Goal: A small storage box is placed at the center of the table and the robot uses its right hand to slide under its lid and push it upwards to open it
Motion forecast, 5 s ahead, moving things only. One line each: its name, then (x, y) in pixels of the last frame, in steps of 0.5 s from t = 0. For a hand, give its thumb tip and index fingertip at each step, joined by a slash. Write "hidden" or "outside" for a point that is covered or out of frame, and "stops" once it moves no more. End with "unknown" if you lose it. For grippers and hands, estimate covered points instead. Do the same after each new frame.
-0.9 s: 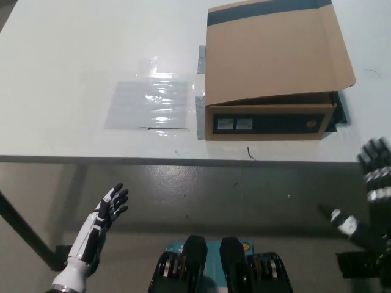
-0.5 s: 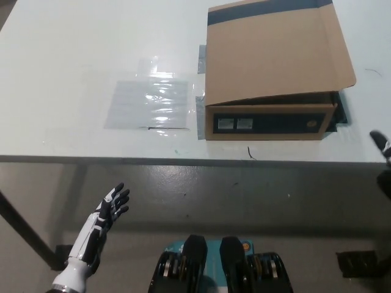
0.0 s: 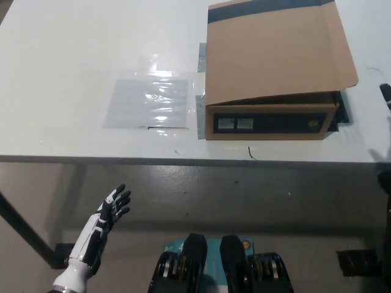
brown cardboard box lid: (277, 49) (277, 49) (277, 49) (276, 49) (273, 40) (273, 39) (270, 30) (268, 26) (197, 21) (143, 38) (145, 67)
left robot hand: (124, 186)/(129, 192) (124, 186)/(130, 192) (124, 186)/(130, 192) (124, 185)/(130, 192) (124, 184)/(130, 191) (124, 182)/(130, 189) (126, 180)/(132, 187) (128, 176)/(134, 183) (129, 176)/(135, 182) (132, 170)/(137, 177) (133, 168)/(138, 175)
right robot hand: (383, 86)/(390, 66) (377, 61)/(371, 70) (365, 76)/(359, 71) (359, 76)/(353, 74) (342, 70)/(331, 67) (327, 74)/(315, 72) (316, 47)/(304, 51) (280, 40)/(272, 45) (192, 41)/(194, 36) (131, 80)/(148, 68) (115, 112)/(136, 91)

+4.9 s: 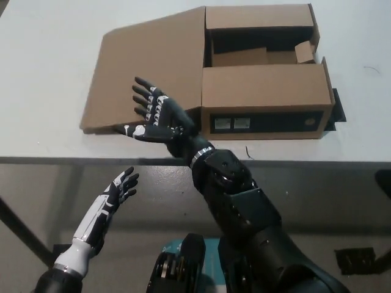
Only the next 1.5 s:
brown cardboard box lid: (147, 71) (136, 48) (135, 42) (136, 41)
right robot hand: (114, 128)/(135, 109) (121, 48)/(142, 18) (180, 25)/(219, 0) outside

